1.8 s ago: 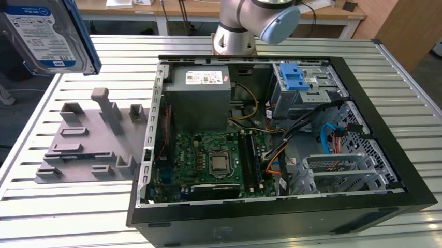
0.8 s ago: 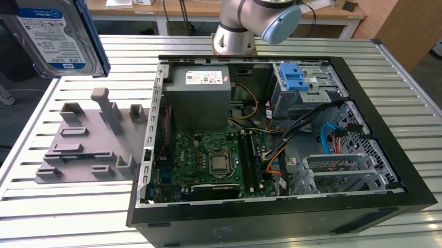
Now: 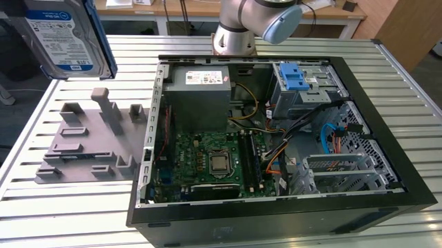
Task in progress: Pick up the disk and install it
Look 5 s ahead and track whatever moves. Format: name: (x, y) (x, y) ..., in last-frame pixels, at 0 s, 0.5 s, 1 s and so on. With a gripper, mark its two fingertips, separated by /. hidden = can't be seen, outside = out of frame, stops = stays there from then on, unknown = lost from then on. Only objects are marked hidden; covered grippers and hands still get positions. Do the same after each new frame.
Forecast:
hard disk in blue caddy: (59, 33) (63, 34) (68, 35) (72, 36) (77, 37) (81, 38) (85, 38) (89, 39) (94, 40) (98, 41) (102, 41)
gripper: (31, 8)/(22, 18) (36, 9)/(28, 19) (41, 10)/(33, 20) (46, 11)/(37, 21) (50, 12)/(42, 22) (54, 13)/(46, 23) (59, 13)/(51, 24) (63, 14)/(56, 25) (67, 15)/(60, 25) (72, 16)/(65, 26) (76, 16)/(69, 27)

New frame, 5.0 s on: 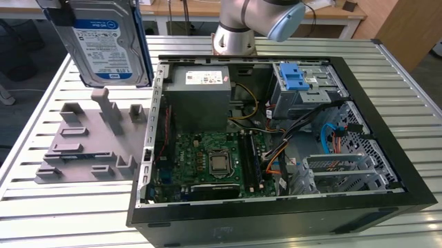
hard disk in blue caddy: (102, 41) (106, 42) (110, 43) (114, 43) (118, 44) (122, 44) (127, 45) (132, 46) (137, 46) (144, 47) (150, 47)
gripper: (76, 16)/(69, 27) (80, 17)/(73, 27) (84, 17)/(78, 28) (88, 18)/(82, 29) (92, 19)/(86, 29) (96, 19)/(90, 30) (100, 20)/(95, 30) (105, 20)/(100, 31) (112, 21)/(107, 32) (119, 21)/(115, 32) (126, 22)/(122, 33)

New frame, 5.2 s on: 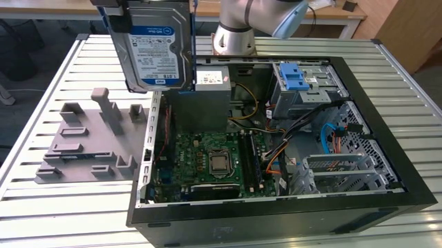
hard disk in blue caddy: (153, 48) (159, 48) (165, 48) (172, 48) (179, 49) (186, 49) (193, 50) (199, 50) (206, 50) (212, 51) (217, 51)
gripper: (128, 22)/(125, 33) (134, 22)/(131, 33) (140, 23)/(137, 34) (147, 23)/(145, 34) (154, 24)/(152, 35) (161, 24)/(159, 35) (168, 25)/(166, 35) (175, 25)/(174, 36) (182, 25)/(181, 36) (188, 26)/(187, 36) (193, 26)/(193, 37)

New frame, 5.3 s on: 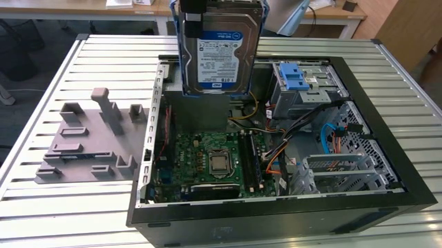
hard disk in blue caddy: (220, 52) (227, 53) (235, 54) (241, 55) (247, 56) (253, 57) (257, 59) (261, 63) (265, 66) (266, 69) (267, 72)
gripper: (194, 26)/(194, 37) (201, 27)/(202, 38) (210, 27)/(211, 38) (218, 28)/(219, 39) (225, 28)/(226, 39) (228, 30)/(230, 42) (231, 33)/(233, 44) (235, 36)/(237, 47) (238, 39)/(240, 51) (239, 42)/(241, 54) (239, 45)/(242, 57)

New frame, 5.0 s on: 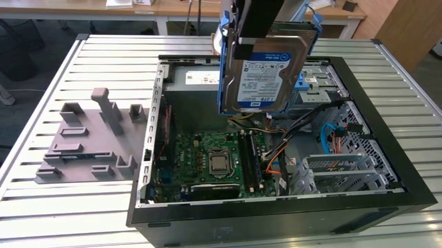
hard disk in blue caddy: (267, 72) (268, 76) (270, 81) (274, 84) (282, 86) (290, 89) (296, 93) (298, 97) (299, 102) (302, 105) (305, 107)
gripper: (239, 45)/(242, 57) (240, 48)/(242, 61) (241, 53)/(243, 67) (244, 56)/(247, 70) (251, 57)/(254, 71) (262, 58)/(265, 72) (267, 63)/(271, 77) (267, 69)/(271, 83) (268, 73)/(272, 88) (272, 76)/(276, 90) (276, 77)/(280, 92)

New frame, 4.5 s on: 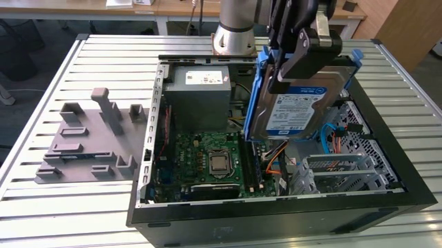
hard disk in blue caddy: (302, 105) (305, 107) (308, 110) (309, 114) (313, 118) (316, 123) (322, 127) (330, 129) (338, 131) (342, 132) (345, 132)
gripper: (272, 76)/(276, 90) (276, 77)/(280, 92) (277, 80)/(282, 95) (279, 84)/(283, 99) (284, 86)/(289, 102) (287, 91)/(292, 107) (290, 97)/(295, 114) (299, 99)/(305, 116) (308, 100)/(314, 117) (314, 102)/(320, 118) (316, 103)/(323, 119)

